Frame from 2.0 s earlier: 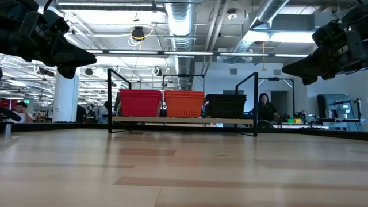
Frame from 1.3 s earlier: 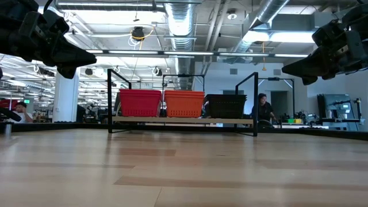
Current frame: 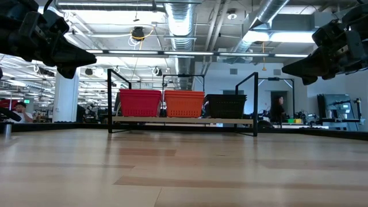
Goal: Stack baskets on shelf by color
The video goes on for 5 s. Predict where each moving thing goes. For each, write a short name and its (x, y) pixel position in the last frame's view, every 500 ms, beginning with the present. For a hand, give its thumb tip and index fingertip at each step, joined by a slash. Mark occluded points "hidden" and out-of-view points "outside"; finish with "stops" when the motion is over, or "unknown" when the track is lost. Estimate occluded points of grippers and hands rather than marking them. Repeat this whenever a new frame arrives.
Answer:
black plastic basket: (226, 107) (226, 107) (226, 107) (226, 107) (225, 107) (170, 105) (169, 118) (179, 125) (166, 124) (79, 122) (46, 112)
black plastic basket: (226, 105) (226, 105) (226, 105) (226, 105) (225, 105) (173, 99) (179, 84) (267, 69) (288, 124) (325, 124) (329, 123)
hand on the left: outside outside outside outside outside (208, 85)/(169, 84) (194, 100)/(154, 97) (175, 125)/(175, 108) (154, 113)/(170, 100) (5, 74)/(54, 62) outside
hand on the right: outside outside outside outside (226, 104)/(222, 96) (168, 76)/(172, 64) (173, 60)/(164, 53) (264, 43)/(253, 31) (296, 109)/(281, 101) (359, 78)/(333, 75) (147, 70)/(132, 68)

